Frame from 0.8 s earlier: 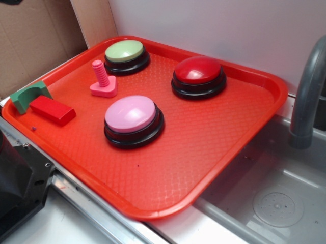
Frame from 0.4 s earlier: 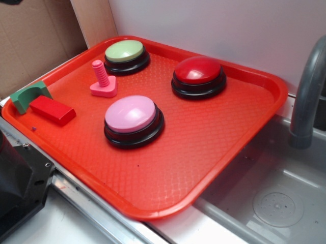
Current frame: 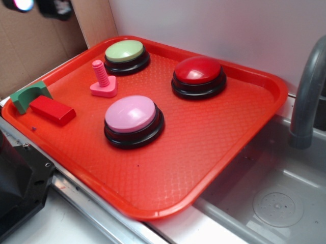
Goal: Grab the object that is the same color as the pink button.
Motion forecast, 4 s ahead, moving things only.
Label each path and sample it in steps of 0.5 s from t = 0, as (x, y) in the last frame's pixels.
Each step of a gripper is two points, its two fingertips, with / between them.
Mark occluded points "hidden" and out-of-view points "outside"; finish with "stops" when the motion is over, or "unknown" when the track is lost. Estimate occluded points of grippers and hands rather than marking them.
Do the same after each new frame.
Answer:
pink plastic toy bolt: (103, 81) (103, 81) (103, 81) (103, 81) (103, 81) (84, 52) (71, 18) (73, 4) (79, 3)
robot's right gripper: (34, 17)/(65, 23) (74, 44)/(101, 51) (86, 64)/(111, 71) (97, 80)/(120, 88) (100, 83)/(113, 88) (73, 47)/(88, 50) (52, 2)/(68, 4) outside/(90, 3) (74, 2)/(90, 6)

